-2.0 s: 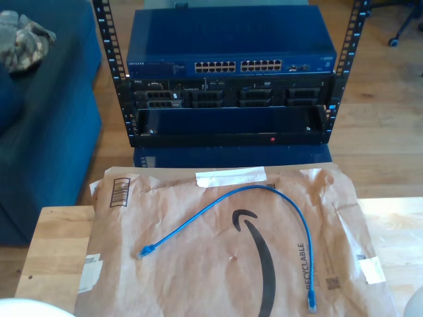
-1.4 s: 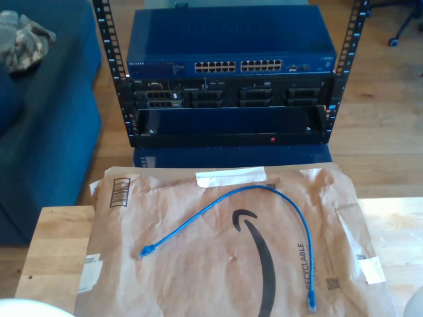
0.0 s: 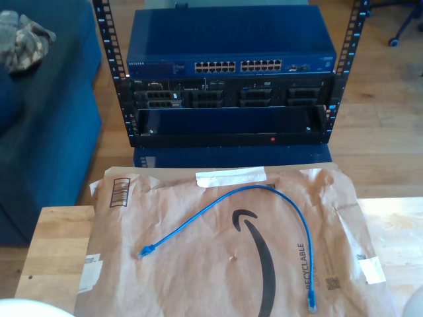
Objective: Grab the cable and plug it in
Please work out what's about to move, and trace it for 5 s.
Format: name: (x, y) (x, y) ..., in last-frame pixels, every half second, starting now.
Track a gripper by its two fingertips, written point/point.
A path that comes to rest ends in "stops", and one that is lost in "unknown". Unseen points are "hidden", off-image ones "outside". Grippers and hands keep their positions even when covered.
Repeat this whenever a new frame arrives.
blue ethernet cable: (260, 187) (260, 187) (260, 187) (260, 187) (260, 187) (260, 187) (260, 187) (272, 200) (330, 216) (394, 232) (404, 230)
robot's left gripper: outside outside outside outside/(25, 292) (32, 312)/(47, 275) (50, 305)/(65, 268) (61, 300)/(76, 263) (61, 298)/(75, 262) (124, 205)/(133, 168) (210, 132)/(218, 95) (254, 95)/(265, 53)
robot's right gripper: outside outside outside (360, 203)/(382, 240) (214, 209)/(235, 240) (188, 216)/(208, 244) (179, 222)/(197, 247) (185, 234)/(187, 237) (237, 216)/(238, 219) (322, 209)/(322, 213) (321, 200)/(322, 203)

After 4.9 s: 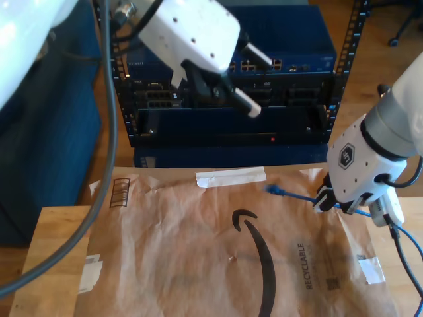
blue ethernet cable: (406, 232) (396, 219) (388, 213) (387, 223) (382, 205) (374, 183) (363, 170) (355, 166) (354, 169) stops
robot's left gripper: (253, 105)/(263, 64) (240, 76)/(248, 36) (233, 75)/(241, 38) (229, 73)/(237, 37) (229, 76)/(237, 39) (229, 80)/(238, 44) (235, 76)/(245, 40) (235, 79)/(245, 45) (237, 79)/(246, 52) (241, 74)/(247, 54) (241, 70)/(245, 54)
robot's right gripper: (323, 203)/(323, 207) (313, 178)/(313, 182) (305, 171)/(306, 174) (316, 171)/(317, 175) (317, 139)/(317, 142) (310, 114)/(310, 117) (302, 102)/(303, 105) (298, 96)/(298, 99) (295, 101)/(295, 104) (295, 103)/(296, 106) (293, 104)/(293, 107)

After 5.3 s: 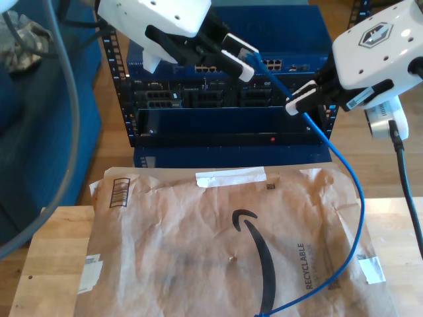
blue ethernet cable: (352, 172) (352, 172) (332, 173) (328, 175) (326, 168) (324, 158) (323, 155) (322, 151) (319, 147) stops
robot's left gripper: (242, 69)/(246, 55) (244, 66)/(246, 61) (238, 65)/(239, 61) (224, 63)/(226, 63) (217, 49)/(220, 50) (203, 37)/(207, 39) (198, 34)/(202, 37) (194, 28)/(199, 30) stops
robot's right gripper: (293, 104)/(293, 107) (293, 104)/(293, 107) (295, 75)/(298, 118) (292, 48)/(295, 99) (291, 1)/(284, 67) outside/(271, 66) (248, 1)/(242, 79) (234, 7)/(229, 79) (226, 9)/(221, 68) (225, 15)/(221, 61) (223, 20)/(219, 55)

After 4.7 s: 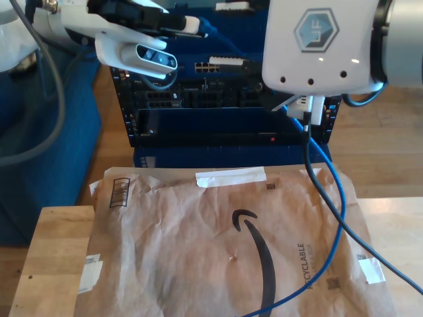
blue ethernet cable: (318, 148) (318, 148) (318, 148) (315, 149) (319, 155) (337, 166) (397, 184) (421, 192) (417, 177) (412, 173) (405, 171)
robot's left gripper: (193, 29)/(198, 32) (194, 30)/(199, 33) (195, 30)/(200, 33) (179, 27)/(205, 36) (175, 11)/(210, 25) (162, 94)/(175, 94) (26, 192)/(46, 173) outside outside outside outside
robot's right gripper: (224, 16)/(220, 59) (223, 21)/(220, 49) (219, 25)/(217, 48) (218, 30)/(217, 38) (231, 38)/(230, 45) (269, 49)/(267, 56) (327, 84)/(325, 89) (345, 93)/(344, 98) (328, 83)/(328, 88) (327, 84)/(326, 89) (331, 89)/(330, 94)

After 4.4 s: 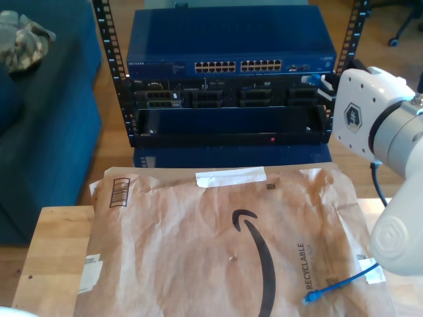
blue ethernet cable: (413, 173) (406, 171) (400, 170) (393, 168) (383, 168) (354, 155) (364, 165) (361, 162) (350, 139) (343, 139) (338, 144)
robot's right gripper: (328, 84)/(328, 89) (331, 88)/(331, 93) (331, 93)/(330, 98) (312, 83)/(312, 88) (302, 92)/(301, 96) (262, 89)/(262, 93) (277, 90)/(277, 94) (278, 90)/(277, 94) (275, 66)/(274, 70) (277, 79)/(276, 82) (268, 69)/(267, 70)

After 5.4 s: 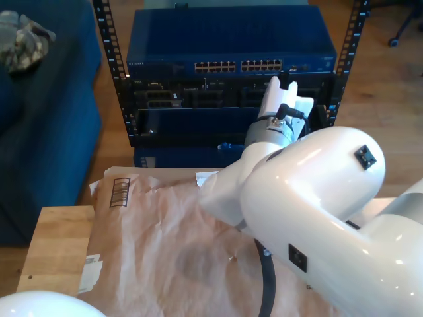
blue ethernet cable: (344, 165) (344, 165) (344, 165) (344, 165) (344, 165) (345, 165) (349, 164) (365, 162) (397, 159) (416, 150) (418, 146)
robot's right gripper: (282, 77)/(282, 79) (293, 101)/(291, 115) (298, 114)/(298, 130) (291, 119)/(291, 138) (292, 123)/(291, 142) (296, 134)/(295, 153) (301, 141)/(300, 160) (309, 135)/(309, 138) (368, 151)/(368, 155) (390, 135)/(389, 139) (385, 130)/(385, 133)

